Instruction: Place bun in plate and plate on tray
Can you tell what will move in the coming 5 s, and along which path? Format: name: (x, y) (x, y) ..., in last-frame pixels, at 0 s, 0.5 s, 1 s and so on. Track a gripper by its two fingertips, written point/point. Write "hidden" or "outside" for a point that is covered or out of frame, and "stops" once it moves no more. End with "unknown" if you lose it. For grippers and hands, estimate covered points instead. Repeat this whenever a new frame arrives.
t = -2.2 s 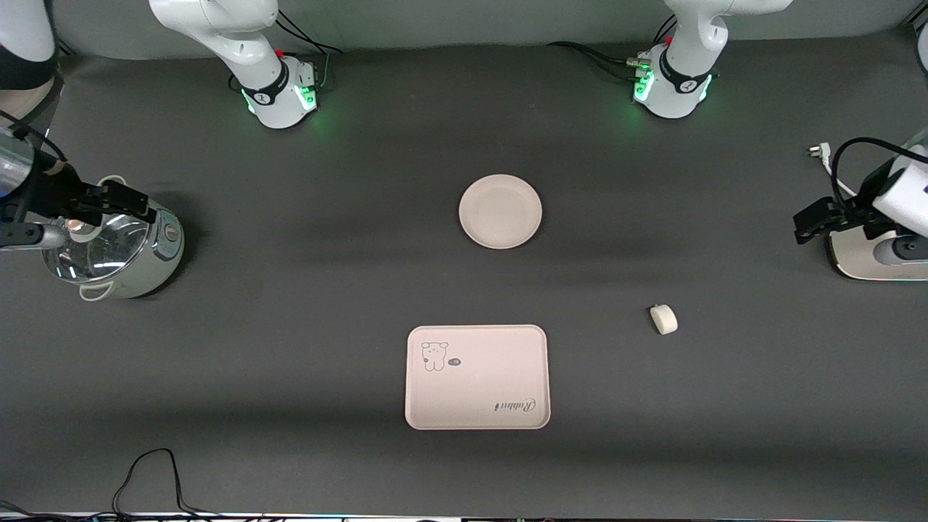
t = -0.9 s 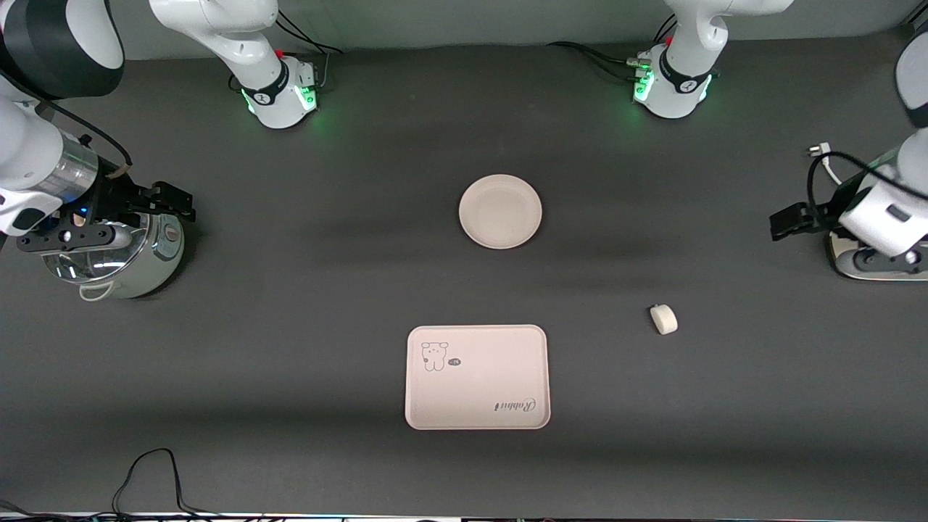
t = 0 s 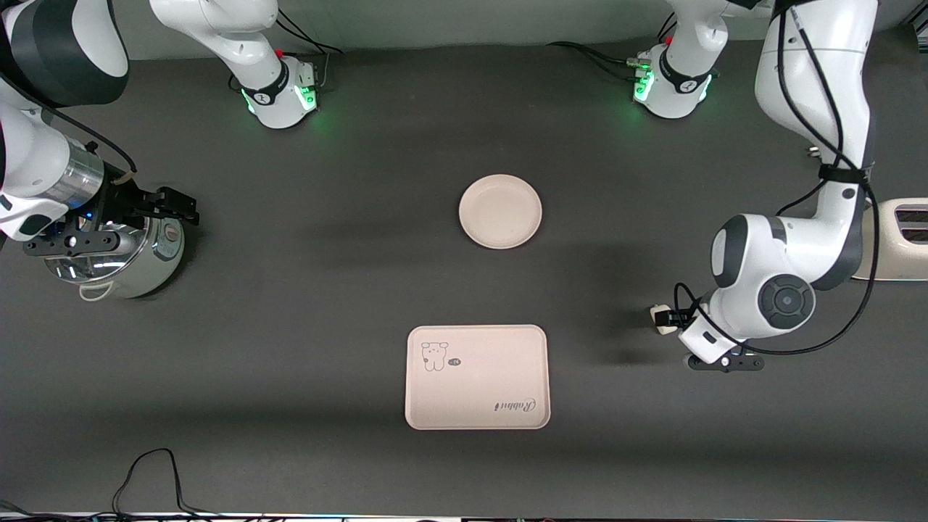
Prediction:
small white bun: (664, 319) (664, 319) (664, 319) (675, 308) (701, 280) (699, 222) hidden hidden hidden hidden (492, 216)
robot's left gripper: (664, 321)/(707, 320) (653, 324)/(693, 322) (647, 322)/(682, 319) (659, 320)/(666, 319) (694, 281)/(703, 281) (722, 214)/(732, 214) (565, 194)/(574, 192) (498, 197)/(506, 196) (489, 201)/(497, 199) (484, 206)/(501, 202) (491, 221)/(528, 212)
robot's right gripper: (145, 224)/(195, 220) (150, 225)/(200, 221) (154, 227)/(203, 222) (191, 238)/(240, 233) (203, 237)/(251, 235) (208, 248)/(256, 246) (220, 247)/(268, 243) (227, 250)/(274, 246) (248, 245)/(293, 240) (296, 248)/(338, 242) (345, 237)/(384, 232)

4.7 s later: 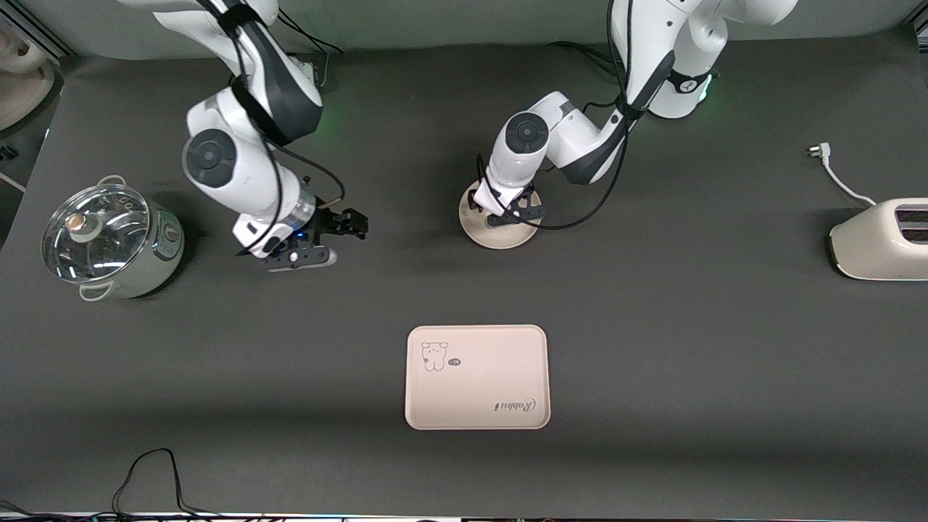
small white bun: hidden (492, 216) (492, 216) (492, 216) (491, 216) (488, 220) (492, 229) (493, 256) (477, 302) (450, 360) (470, 364)
round beige plate: (500, 212) (500, 212) (500, 212) (500, 212) (500, 212) (496, 217) (501, 226) (503, 254) (488, 299) (462, 357) (481, 363)
robot's left gripper: (479, 208)/(508, 202) (539, 236)/(581, 226) (672, 239)/(724, 232) (770, 234)/(829, 230) (806, 241)/(868, 236) (806, 237)/(869, 233) (802, 232)/(864, 227) stops
robot's right gripper: (320, 240)/(361, 235) (369, 227)/(408, 223) (408, 222)/(444, 222) (432, 215)/(466, 214) (438, 214)/(467, 213) (457, 219)/(459, 219) (461, 224)/(462, 224) (461, 241)/(463, 241) (432, 298)/(434, 299) (413, 354)/(415, 354) (436, 355)/(438, 355)

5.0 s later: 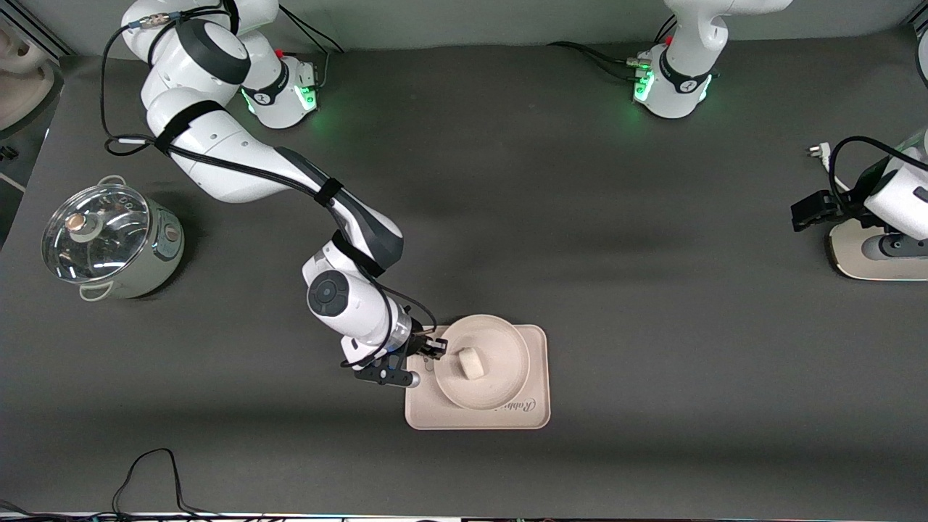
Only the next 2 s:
robot's left gripper: (798, 226)/(860, 222) (798, 226)/(860, 223) (800, 224)/(862, 221) (800, 197)/(861, 193) (794, 195)/(856, 190)
robot's right gripper: (436, 355)/(437, 356) (431, 361)/(434, 362) (398, 367)/(429, 371) (282, 333)/(330, 341) (141, 254)/(197, 262)

